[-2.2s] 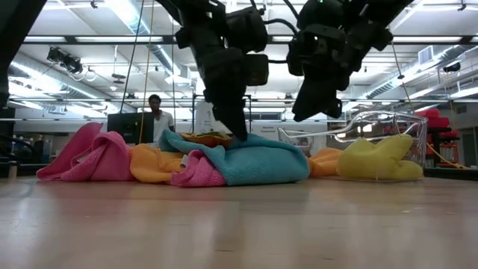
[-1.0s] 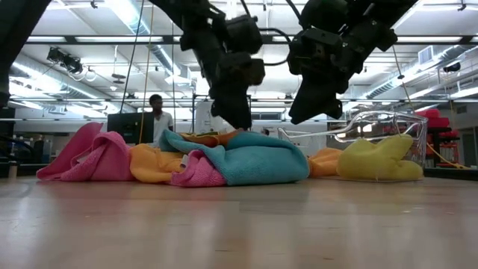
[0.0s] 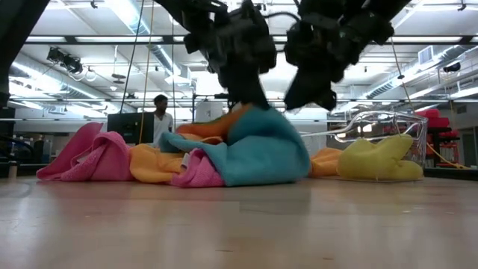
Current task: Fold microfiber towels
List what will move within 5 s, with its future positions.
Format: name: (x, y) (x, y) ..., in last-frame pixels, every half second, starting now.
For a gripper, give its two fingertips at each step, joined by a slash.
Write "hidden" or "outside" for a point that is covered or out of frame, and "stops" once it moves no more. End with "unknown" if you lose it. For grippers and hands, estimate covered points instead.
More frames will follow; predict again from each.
blue microfiber towel: (251, 150) (248, 141) (248, 141) (248, 114) (278, 51) (306, 120) (358, 202) (375, 204) (388, 178) (399, 132) (400, 120)
orange microfiber towel: (223, 138) (226, 128) (226, 128) (228, 131) (232, 135) hidden (235, 151) stops
robot's left gripper: (268, 108)/(268, 107) (270, 81)/(270, 79) (271, 83)/(271, 81) (253, 69)/(252, 55) (241, 32)/(240, 19) (239, 1)/outside (277, 32)/(279, 13) (280, 164)/(291, 153) (298, 182)/(302, 180) (332, 40)/(334, 35) (351, 9)/(353, 3)
robot's right gripper: (284, 101)/(286, 108) (282, 79)/(280, 95) (274, 111)/(273, 115) (281, 58)/(281, 60) outside outside outside outside outside (456, 60)/(440, 90) (417, 20)/(396, 59)

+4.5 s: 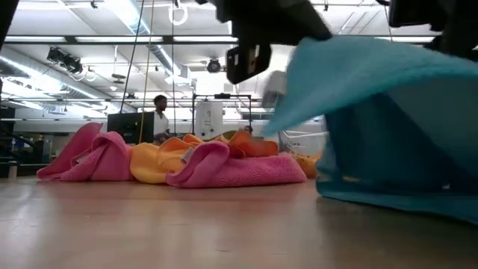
blue microfiber towel: (400, 129) (400, 119) (370, 106) (237, 65) (72, 86) (248, 194) (273, 188) (286, 188) (298, 189) (306, 191) (306, 191)
robot's left gripper: (328, 40)/(330, 35) (352, 9)/(354, 4) outside outside outside (375, 28)/(375, 26) (420, 58)/(425, 49) (403, 66)/(418, 46) (362, 79)/(384, 38) (255, 113)/(262, 75) (199, 130)/(200, 95)
robot's right gripper: (446, 60)/(432, 89) (413, 9)/(391, 50) outside/(383, 23) outside/(381, 31) (387, 3)/(374, 37) (388, 3)/(376, 38) (389, 4)/(377, 38) (394, 11)/(381, 43) (436, 11)/(413, 45) outside/(452, 129) outside

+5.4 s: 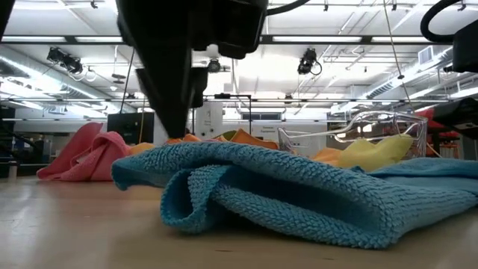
blue microfiber towel: (305, 191) (305, 192) (305, 192) (305, 194) (298, 167) (317, 110) (299, 85) (265, 92) (239, 149) (218, 165) (220, 183)
robot's left gripper: (173, 135)/(167, 102) (134, 153)/(104, 135) (151, 168)/(118, 171) (152, 197)/(117, 208) (140, 149)/(136, 148) outside outside outside (117, 6)/(114, 3) (39, 58)/(33, 55) outside

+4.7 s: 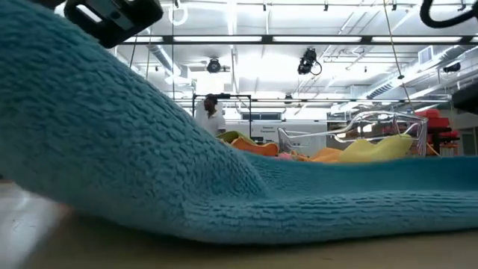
blue microfiber towel: (209, 172) (228, 190) (246, 208) (254, 215) (254, 215) (254, 215) (254, 215) (254, 215) (255, 215) stops
robot's left gripper: outside outside (6, 7)/outside (135, 186)/(109, 190) (54, 217)/(20, 228) (132, 125)/(124, 123) (100, 227)/(91, 231) (72, 236)/(62, 241) (68, 239)/(58, 244) stops
robot's right gripper: outside outside outside outside/(456, 127) (360, 171)/(352, 169) (340, 161)/(332, 161) (339, 170)/(330, 168) (344, 188)/(337, 184) (356, 184)/(354, 183) (376, 163)/(372, 163) (404, 172)/(396, 170)

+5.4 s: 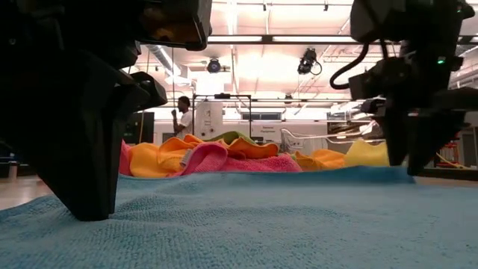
blue microfiber towel: (258, 214) (250, 215) (248, 215) (248, 215) (248, 215) (244, 216) (225, 210) (199, 191) (221, 166) (302, 190) (315, 201)
robot's left gripper: (65, 242)/(59, 245) (75, 197)/(70, 198) (52, 80)/(26, 69) outside outside outside outside outside (305, 24)/(304, 23) (336, 115)/(336, 115) (329, 126)/(326, 123)
robot's right gripper: (415, 175)/(397, 169) (464, 177)/(439, 171) (473, 118)/(445, 125) (445, 75)/(422, 94) (443, 69)/(422, 91) (440, 69)/(420, 90) (431, 68)/(412, 88) (426, 81)/(409, 100) (426, 75)/(411, 95) (428, 69)/(413, 88) (427, 68)/(413, 87)

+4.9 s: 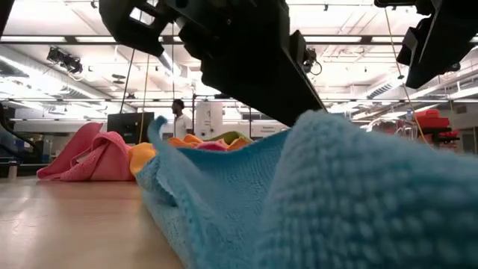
robot's left gripper: (334, 137)/(332, 138) (209, 113)/(171, 101) (170, 140)/(138, 139) (178, 170)/(148, 172) (183, 151)/(181, 151) (263, 134)/(262, 134) (272, 170)/(271, 171) (259, 174)/(259, 175) (256, 175)/(255, 176) (255, 153)/(251, 155) (217, 84)/(211, 77)
robot's right gripper: (427, 68)/(413, 87) (424, 69)/(410, 88) (417, 68)/(404, 86) (417, 67)/(404, 86) (417, 67)/(404, 85) (417, 67)/(404, 86) (416, 67)/(405, 86) (417, 67)/(405, 86) (416, 67)/(405, 86) (401, 19)/(384, 52) (406, 30)/(377, 74)

